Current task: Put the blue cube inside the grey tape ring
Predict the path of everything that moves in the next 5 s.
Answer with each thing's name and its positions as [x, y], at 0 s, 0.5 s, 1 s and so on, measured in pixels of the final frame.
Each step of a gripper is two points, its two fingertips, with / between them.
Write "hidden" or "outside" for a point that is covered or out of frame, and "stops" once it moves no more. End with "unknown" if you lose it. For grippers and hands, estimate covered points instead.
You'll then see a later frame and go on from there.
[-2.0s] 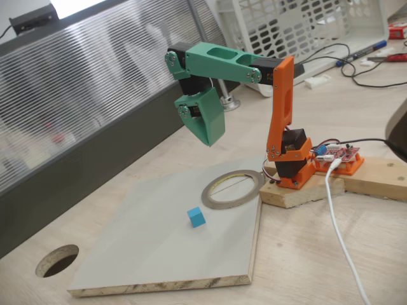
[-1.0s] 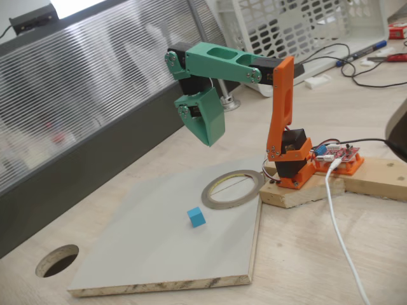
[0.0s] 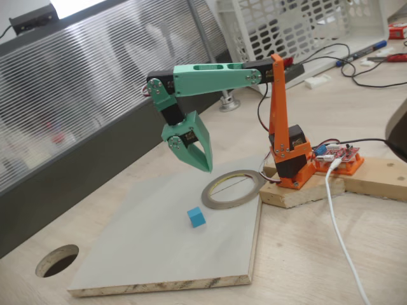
gripper: [218, 178]/[218, 178] [221, 183]/[221, 183] [196, 194]/[196, 194] [199, 196]/[199, 196] [200, 201]/[200, 201] [202, 203]/[203, 197] [201, 188]/[205, 156] [199, 186]/[204, 152] [211, 205]/[211, 166] [214, 215]/[213, 174] [214, 222]/[214, 188]

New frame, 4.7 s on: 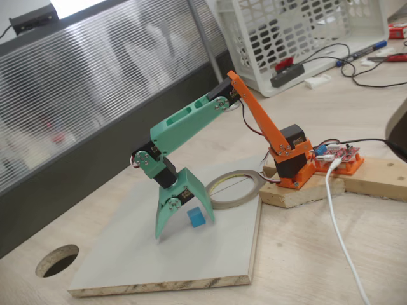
blue cube: [196, 217] [196, 218] [196, 218] [195, 218] [192, 211] [182, 181] [200, 176] [217, 178] [225, 180] [232, 182] [232, 182]
gripper: [210, 219]/[210, 179] [216, 224]/[216, 195] [217, 225]/[217, 210] [208, 231]/[209, 223] [206, 230]/[207, 222] [180, 199]/[182, 193] [209, 190]/[212, 183] [217, 190]/[222, 183] [233, 192]/[239, 186] stops

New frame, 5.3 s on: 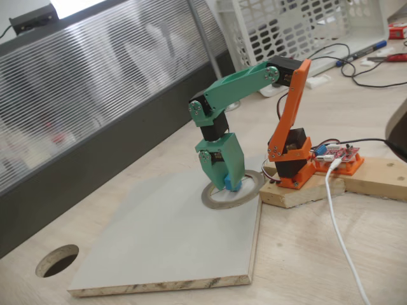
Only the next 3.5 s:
gripper: [234, 192]/[240, 186] [232, 190]/[250, 170] [228, 184]/[257, 154] [214, 163]/[237, 143] [215, 163]/[219, 160] [216, 162]/[216, 162] stops

